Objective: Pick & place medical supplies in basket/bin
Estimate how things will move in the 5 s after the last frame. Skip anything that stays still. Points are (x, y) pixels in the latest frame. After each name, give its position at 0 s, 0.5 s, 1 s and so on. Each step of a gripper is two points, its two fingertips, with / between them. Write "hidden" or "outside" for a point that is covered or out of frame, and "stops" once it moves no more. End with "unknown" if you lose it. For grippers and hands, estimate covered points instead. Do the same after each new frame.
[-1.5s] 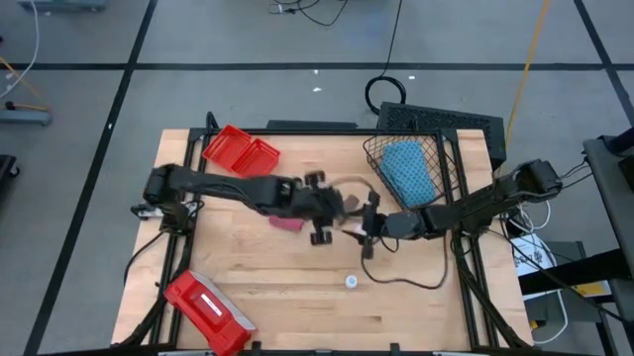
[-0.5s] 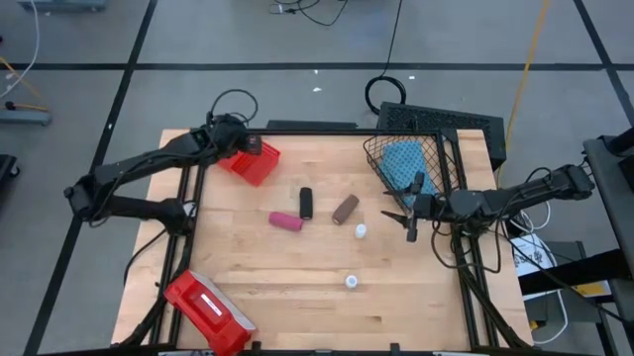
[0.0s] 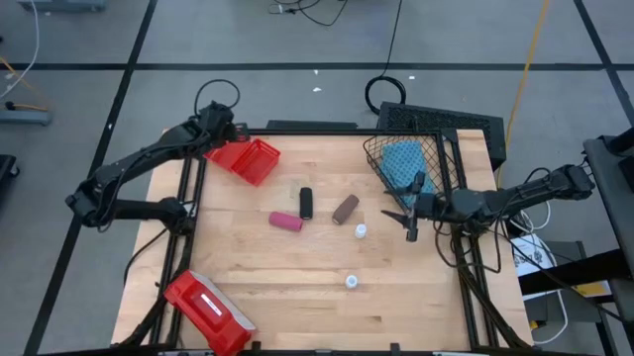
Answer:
robot's left gripper: (224, 131)/(232, 130) (220, 147)/(227, 146) (221, 153)/(228, 152) (217, 158)/(231, 155) (221, 152)/(241, 151) (236, 127)/(249, 143) (250, 132)/(262, 150) (256, 137)/(265, 151) (262, 145)/(268, 164) stops
robot's right gripper: (382, 209)/(385, 192) (385, 202)/(389, 186) (387, 199)/(391, 183) (386, 194)/(392, 179) (386, 195)/(392, 179) (381, 218)/(383, 203) (372, 252)/(371, 238) (367, 246)/(369, 230) (356, 239)/(360, 225) (354, 238)/(357, 227) (353, 236)/(355, 228)

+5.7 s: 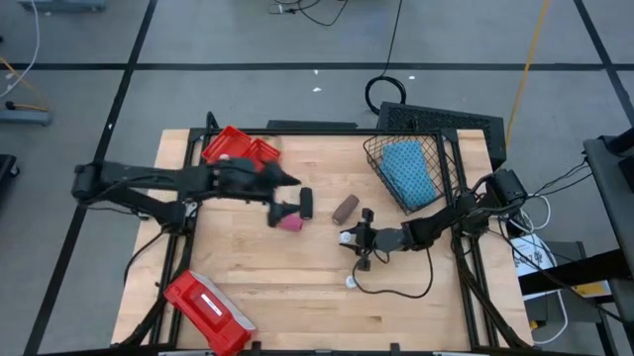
small white bottle: (345, 238) (338, 237) (338, 236) (339, 235) (339, 235) (339, 234) (313, 200) hidden hidden hidden hidden
robot's left gripper: (302, 184)/(306, 208) (333, 217)/(331, 245) (338, 219)/(338, 246) (338, 227)/(337, 246) (338, 236)/(337, 246) (337, 232)/(337, 241) (318, 198)/(319, 208) (258, 145)/(263, 151) (223, 132)/(230, 134) (225, 138)/(232, 139) (229, 143)/(236, 144)
robot's right gripper: (339, 242)/(339, 234) (331, 240)/(332, 232) (330, 242)/(331, 234) (330, 241)/(330, 233) (330, 244)/(330, 235) (330, 245)/(330, 234) (339, 241)/(340, 226) (351, 226)/(353, 211) stops

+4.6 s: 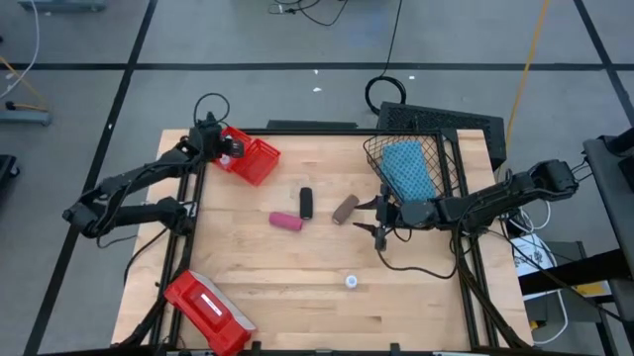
small white bottle: (351, 282) (351, 282) (351, 282) (351, 282) (351, 282) (351, 282) (351, 282) (351, 282) (351, 282) (344, 253) (343, 239)
robot's left gripper: (225, 140)/(232, 141) (229, 143)/(236, 144) (228, 144)/(240, 145) (225, 134)/(242, 136) (234, 132)/(246, 138) (253, 142)/(262, 152) (271, 157)/(280, 170) (283, 166)/(291, 180) (284, 169)/(293, 182) (294, 181)/(300, 197) (336, 216)/(335, 240)
robot's right gripper: (352, 222)/(354, 208) (352, 222)/(354, 208) (352, 222)/(354, 208) (355, 226)/(356, 212) (374, 255)/(373, 241) (369, 279)/(367, 266) (360, 288)/(357, 274) (349, 294)/(346, 276) (348, 289)/(346, 280) (340, 262)/(340, 253) (334, 236)/(335, 227)

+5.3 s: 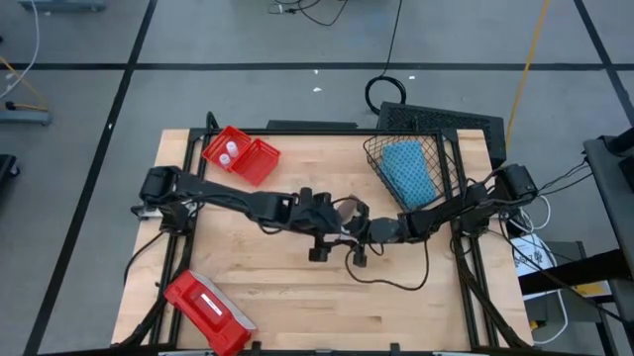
small white bottle: (343, 234) (341, 234) (341, 234) (316, 198) hidden hidden hidden hidden hidden hidden (217, 159)
robot's left gripper: (341, 220)/(340, 242) (340, 222)/(340, 240) (341, 227)/(341, 236) (328, 199)/(329, 209) (253, 133)/(260, 139) (215, 139)/(223, 140) (214, 145)/(222, 144) (209, 153)/(217, 151) (207, 156)/(221, 154) (215, 140)/(229, 140) (233, 131)/(244, 134)
robot's right gripper: (334, 238)/(334, 230) (333, 239)/(334, 230) (333, 239)/(334, 230) (335, 243)/(336, 229) (335, 238)/(336, 224) (335, 234)/(337, 219) (335, 233)/(337, 220) (335, 233)/(337, 220) (335, 233)/(337, 220) (334, 233)/(336, 220) (341, 222)/(342, 207)

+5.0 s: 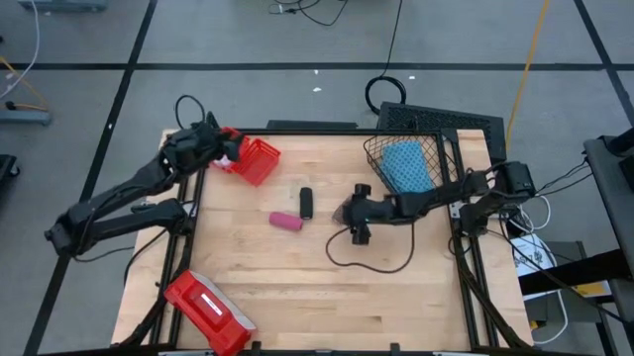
brown bandage roll: (345, 209) (345, 209) (340, 208) (330, 206) (320, 205) (311, 212) (309, 217) (309, 215) (285, 182) (253, 162) (244, 160)
robot's left gripper: (233, 131)/(244, 134) (247, 141)/(258, 145) (251, 138)/(262, 142) (251, 138)/(262, 142) (273, 155)/(279, 166) (295, 199)/(295, 215) (304, 204)/(303, 220) (305, 213)/(305, 217) (283, 172)/(285, 175) (245, 159)/(247, 161) (240, 158)/(242, 159)
robot's right gripper: (341, 222)/(342, 207) (352, 208)/(348, 194) (351, 215)/(347, 202) (343, 212)/(343, 204) (331, 208)/(331, 205) (321, 217)/(320, 214) (319, 222)/(318, 219) (319, 223)/(319, 220) (321, 217)/(321, 207) stops

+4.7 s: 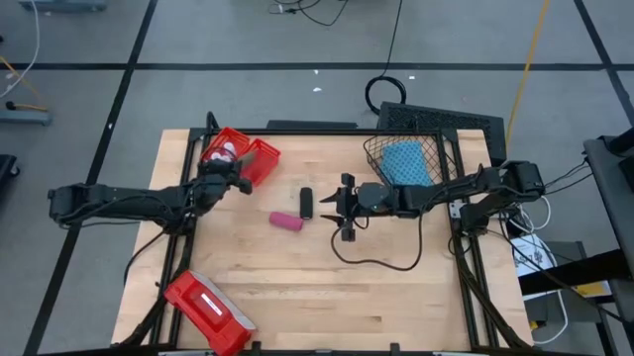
robot's left gripper: (239, 160)/(242, 161) (241, 155)/(243, 156) (244, 154)/(246, 155) (240, 154)/(248, 156) (239, 152)/(250, 154) (252, 151)/(261, 155) (259, 153)/(266, 158) (263, 159)/(269, 164) (270, 171)/(274, 178) (277, 211)/(278, 223) (285, 216)/(286, 228)
robot's right gripper: (320, 215)/(320, 203) (320, 213)/(320, 201) (318, 211)/(319, 199) (318, 211)/(319, 199) (319, 211)/(320, 200) (321, 213)/(321, 202) (315, 213)/(317, 200) (304, 212)/(306, 198) (318, 218)/(320, 203) (321, 229)/(320, 212) (327, 227)/(327, 210)

